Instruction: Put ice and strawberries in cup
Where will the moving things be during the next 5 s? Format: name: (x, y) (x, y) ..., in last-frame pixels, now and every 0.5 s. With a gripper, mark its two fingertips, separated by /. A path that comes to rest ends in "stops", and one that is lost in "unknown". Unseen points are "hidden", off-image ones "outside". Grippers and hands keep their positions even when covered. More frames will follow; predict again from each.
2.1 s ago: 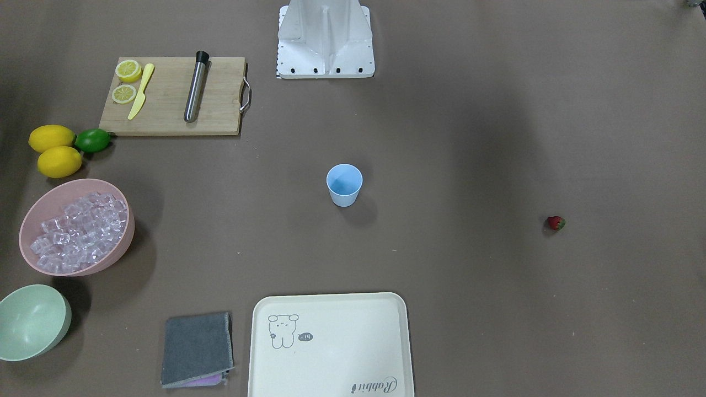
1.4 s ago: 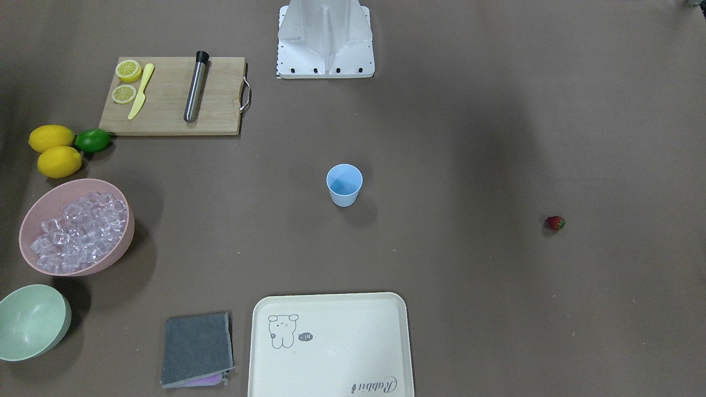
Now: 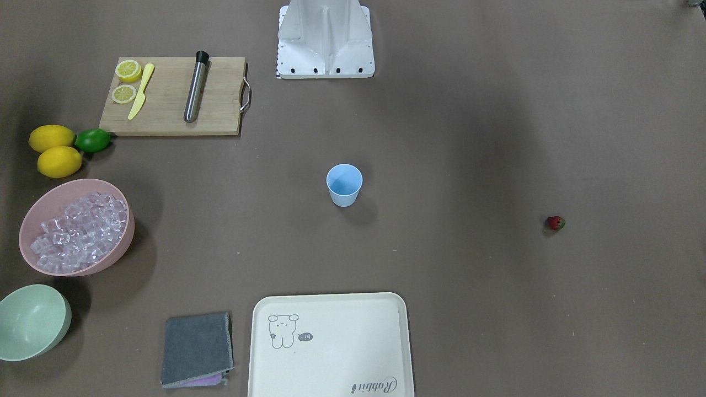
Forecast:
robot's right gripper: outside (23, 213)/outside (86, 219)/(44, 215) (99, 216)/(56, 211) (104, 207)/(62, 202) (111, 202)/(70, 199) (113, 202)/(73, 198) (111, 203)/(77, 200) (109, 203)/(83, 201) stops

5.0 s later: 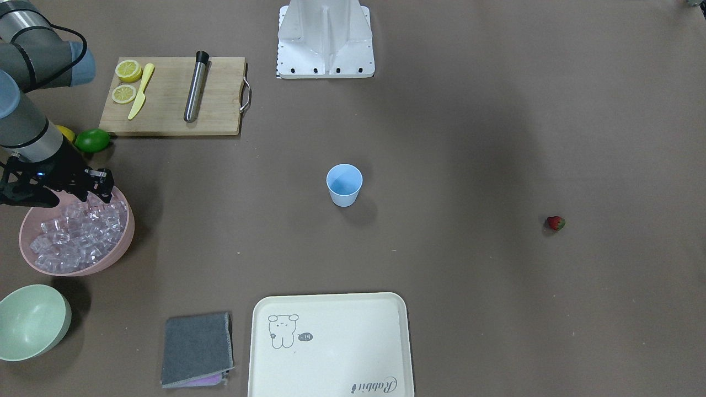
clear ice cube: (95, 201) (91, 205) (118, 206) (187, 195) (258, 179) (301, 170) (337, 163) (339, 162) (340, 164) (341, 170) (343, 178)
robot's right gripper: (108, 200)/(88, 199) (105, 203)/(84, 202) (121, 211)/(97, 210) (197, 200)/(174, 198) (284, 176)/(261, 175) (333, 165)/(311, 164) (349, 168)/(329, 166) (349, 170)/(328, 167) (352, 168)/(331, 166) (353, 173)/(333, 171) (360, 177)/(327, 175)

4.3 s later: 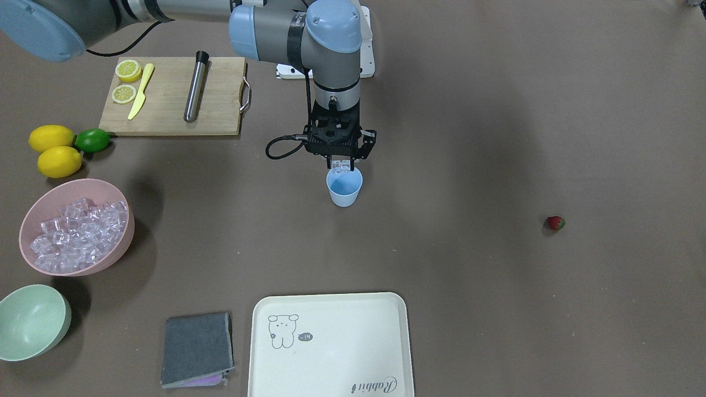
clear ice cube: (341, 167) (342, 174) (344, 182) (345, 190) stops
robot's right gripper: (352, 170)/(332, 168) (354, 176)/(333, 174) (359, 180)/(317, 177) (284, 185)/(236, 185) (174, 204)/(124, 205) (100, 195)/(49, 200) (84, 194)/(34, 200) (97, 205)/(49, 213) (97, 210)/(51, 219) (98, 209)/(56, 217) (95, 209)/(58, 216)

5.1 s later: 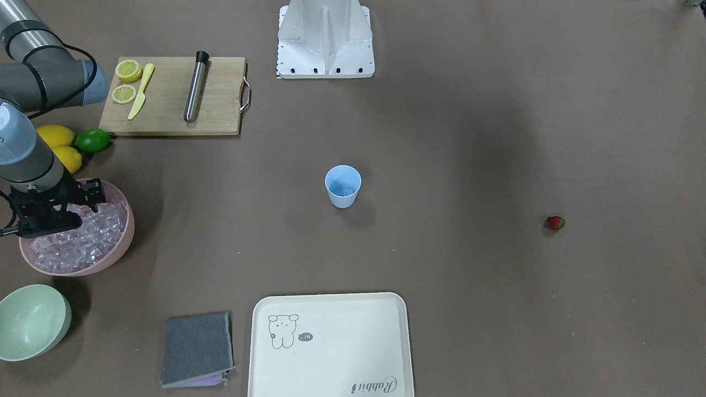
clear ice cube: (75, 210) (75, 210) (75, 210) (83, 209) (99, 209) (117, 208) (192, 190) (267, 173) (313, 168) (332, 174) (340, 180)
robot's right gripper: (94, 209)/(58, 216) (91, 209)/(60, 216) (88, 210)/(64, 215) (85, 212)/(68, 215) (90, 212)/(74, 215) (125, 211)/(108, 214) (207, 194)/(190, 196) (286, 171)/(270, 171) (327, 169)/(313, 170) (346, 178)/(332, 179) (349, 179)/(335, 180)

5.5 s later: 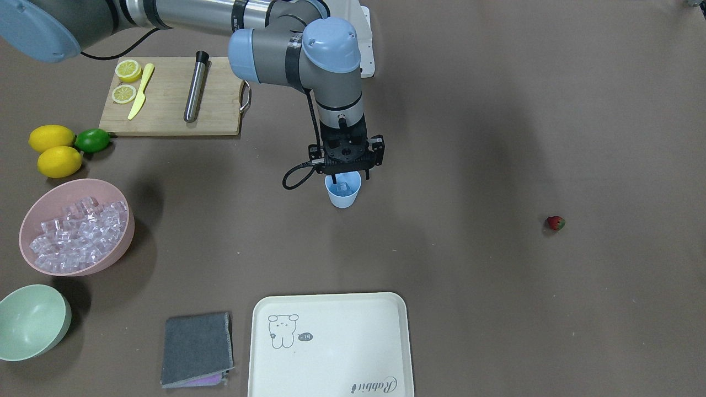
robot's right gripper: (365, 180)/(337, 183) (350, 195)/(317, 200) (240, 227)/(204, 234) (115, 245)/(78, 251) (73, 230)/(33, 237) (91, 204)/(52, 212) (103, 194)/(65, 204) (110, 192)/(71, 202) stops

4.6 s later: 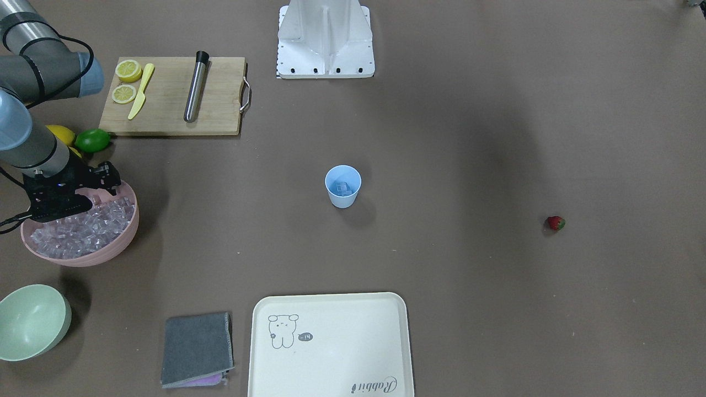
clear ice cube: (95, 201) (91, 202) (87, 204) (85, 205) (84, 205) (84, 204) (127, 202) (181, 200) hidden hidden hidden
robot's right gripper: (114, 192)/(78, 202) (110, 194)/(74, 204) (104, 197)/(68, 208) (103, 200)/(69, 210) (95, 202)/(82, 206) (91, 203)/(78, 207) (122, 208)/(107, 211) (190, 198)/(175, 201) (256, 180)/(242, 182) (319, 165)/(306, 167) (344, 173)/(332, 174)

